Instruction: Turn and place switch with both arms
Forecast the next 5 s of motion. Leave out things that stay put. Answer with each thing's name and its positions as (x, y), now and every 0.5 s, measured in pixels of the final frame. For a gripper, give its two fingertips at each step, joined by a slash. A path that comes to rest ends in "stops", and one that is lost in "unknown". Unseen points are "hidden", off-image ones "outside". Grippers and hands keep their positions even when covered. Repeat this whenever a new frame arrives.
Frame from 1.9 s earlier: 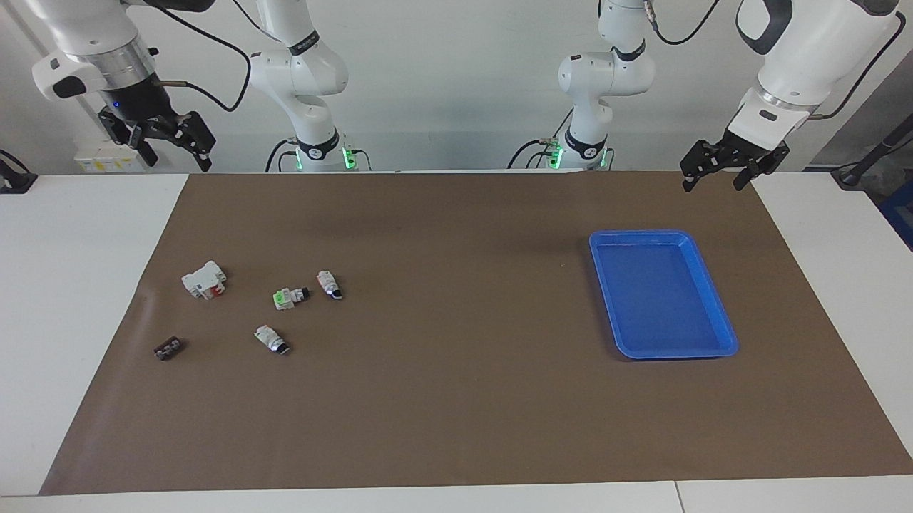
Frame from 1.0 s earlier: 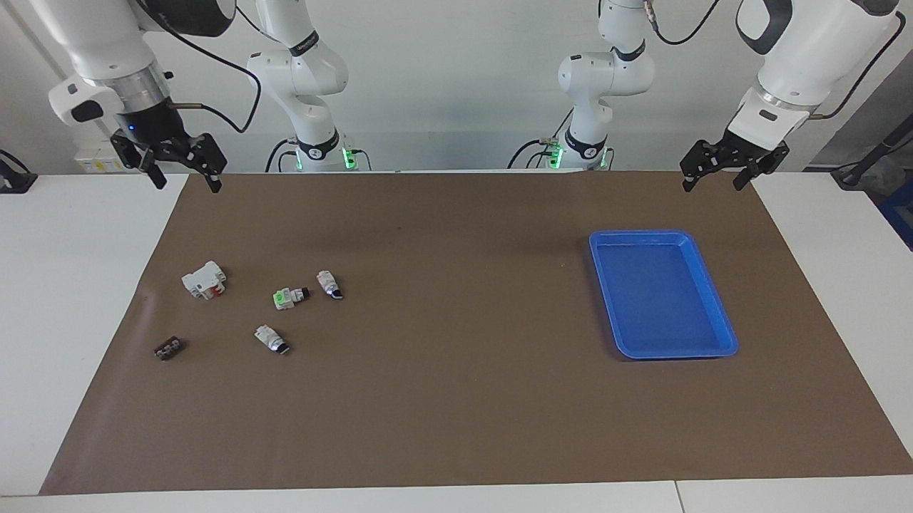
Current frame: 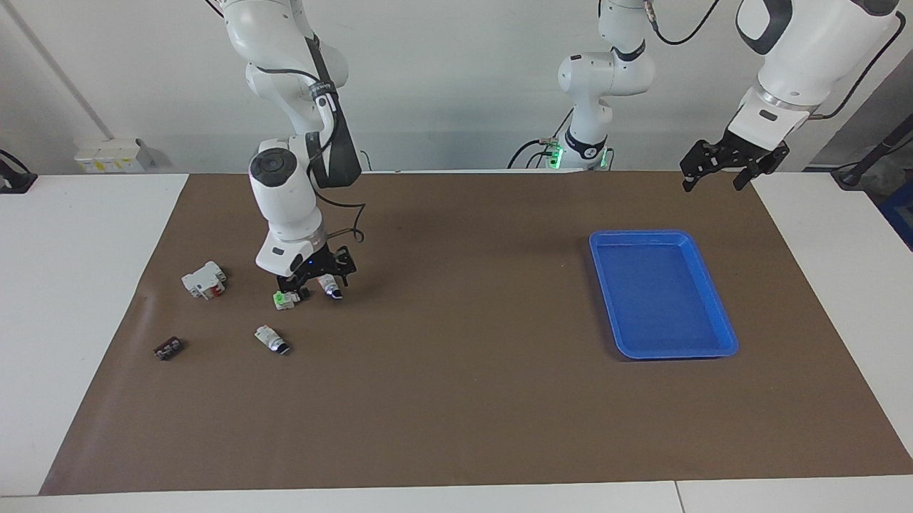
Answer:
small white switch with black knob and orange base: (330, 285) (330, 285) (330, 285) (330, 285) (332, 284) (353, 277) (394, 261) (453, 234) (503, 206) (528, 191) (532, 189)
robot's left gripper: (690, 187)/(737, 185) (690, 187)/(737, 185) (690, 187)/(737, 185) (690, 187)/(737, 185) (690, 187)/(737, 185) (690, 187)/(737, 185) (687, 187)/(735, 186) (684, 181)/(731, 180) (649, 174)/(678, 173) (613, 180)/(619, 161) (591, 192)/(580, 163)
robot's right gripper: (304, 298)/(344, 285) (315, 287)/(351, 272) (318, 283)/(339, 273) (319, 285)/(337, 275) (321, 284)/(335, 277) (342, 279)/(351, 270) (400, 264)/(406, 251) (471, 234)/(475, 221) (509, 213)/(513, 202) (520, 206)/(524, 195) (523, 204)/(527, 193)

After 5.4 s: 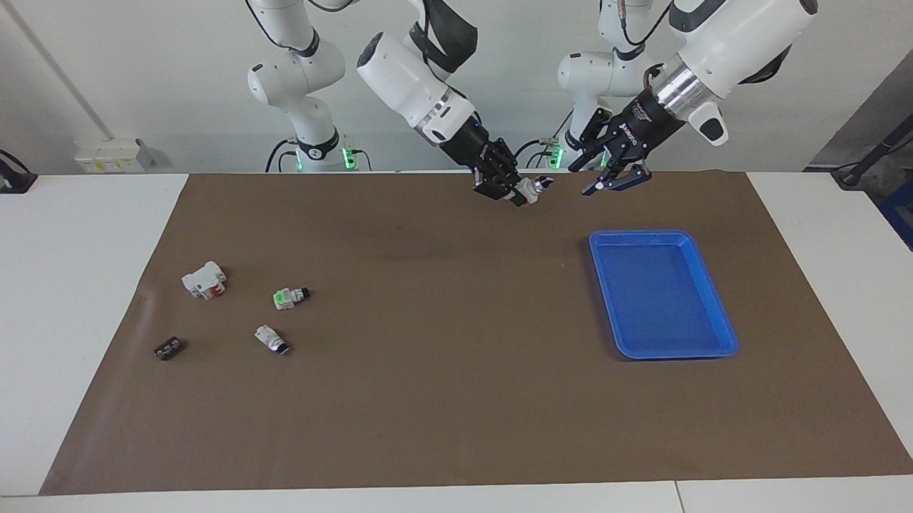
robot's left gripper: (586, 193)/(574, 171) (580, 193)/(567, 175) (557, 190)/(545, 171) (557, 184)/(547, 166) (567, 175)/(557, 156) (564, 178)/(554, 158) (562, 184)/(552, 164) (554, 183)/(547, 168) stops

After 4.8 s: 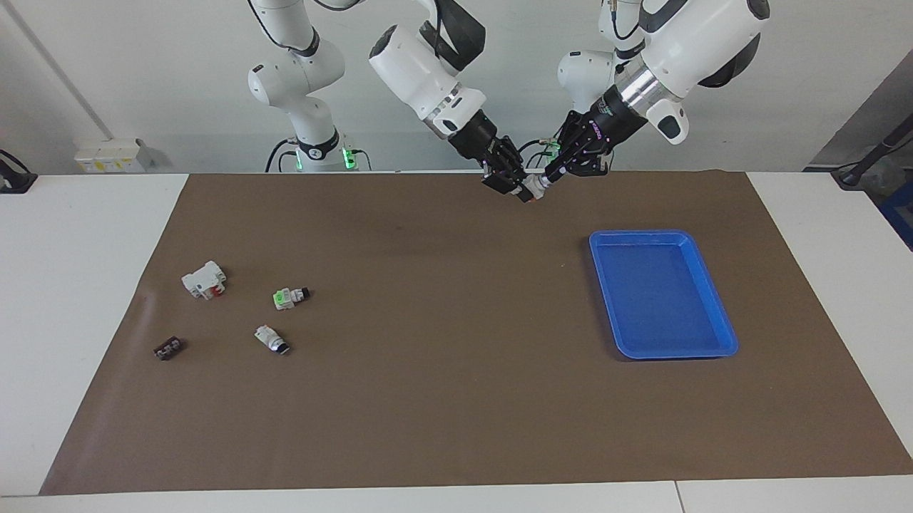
small white switch with black knob and orange base: (539, 184) (538, 184) (537, 184) (538, 183) (535, 183) (553, 193) (625, 220) (671, 259) (677, 274) (661, 265) (660, 265)
robot's left gripper: (552, 177)/(551, 173) (550, 176)/(551, 174) (549, 175)/(551, 174) (550, 173)/(554, 174) (550, 171)/(554, 173) (545, 173)/(550, 175) (639, 202)/(644, 203) (682, 245)/(686, 245) (687, 264)/(692, 265) (697, 248)/(715, 250) (692, 216)/(712, 217)
robot's right gripper: (530, 200)/(532, 190) (529, 200)/(532, 191) (528, 200)/(531, 191) (529, 199)/(532, 190) (529, 199)/(532, 189) (509, 213)/(521, 186) (382, 271)/(412, 238) (270, 283)/(319, 257) (233, 254)/(286, 253) (202, 217)/(250, 227) (177, 195)/(224, 208)

